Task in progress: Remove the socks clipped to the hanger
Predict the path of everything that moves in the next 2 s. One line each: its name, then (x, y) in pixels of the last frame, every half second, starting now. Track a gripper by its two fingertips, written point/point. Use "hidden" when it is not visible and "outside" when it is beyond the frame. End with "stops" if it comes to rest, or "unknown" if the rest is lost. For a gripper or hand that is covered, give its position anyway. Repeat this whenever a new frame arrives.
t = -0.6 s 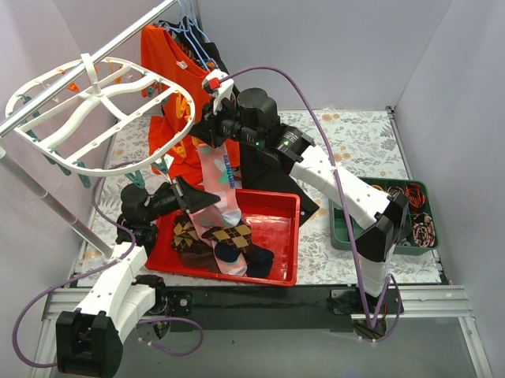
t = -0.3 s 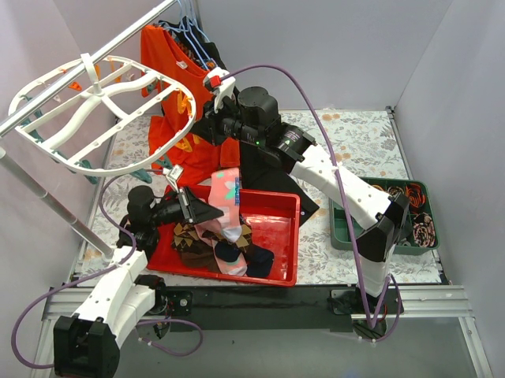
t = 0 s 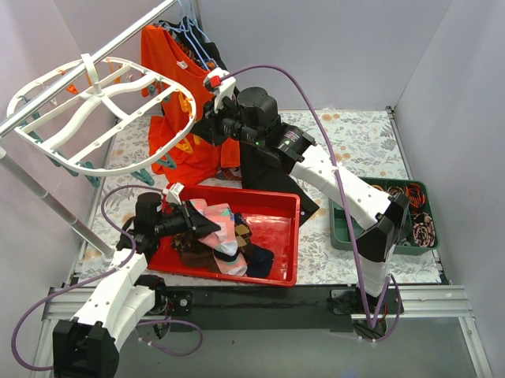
white round clip hanger: (102, 117) (108, 113) (110, 114) (110, 116) (117, 111)
robot's left gripper: (219, 229)/(220, 227) (201, 225)/(212, 212) (205, 213)/(216, 200) (229, 207)/(236, 196) (234, 233)/(237, 229)
robot's right gripper: (193, 127)/(193, 126) (194, 131)/(198, 128) (194, 138)/(216, 125) (231, 159)/(255, 148) (264, 210)/(287, 201)

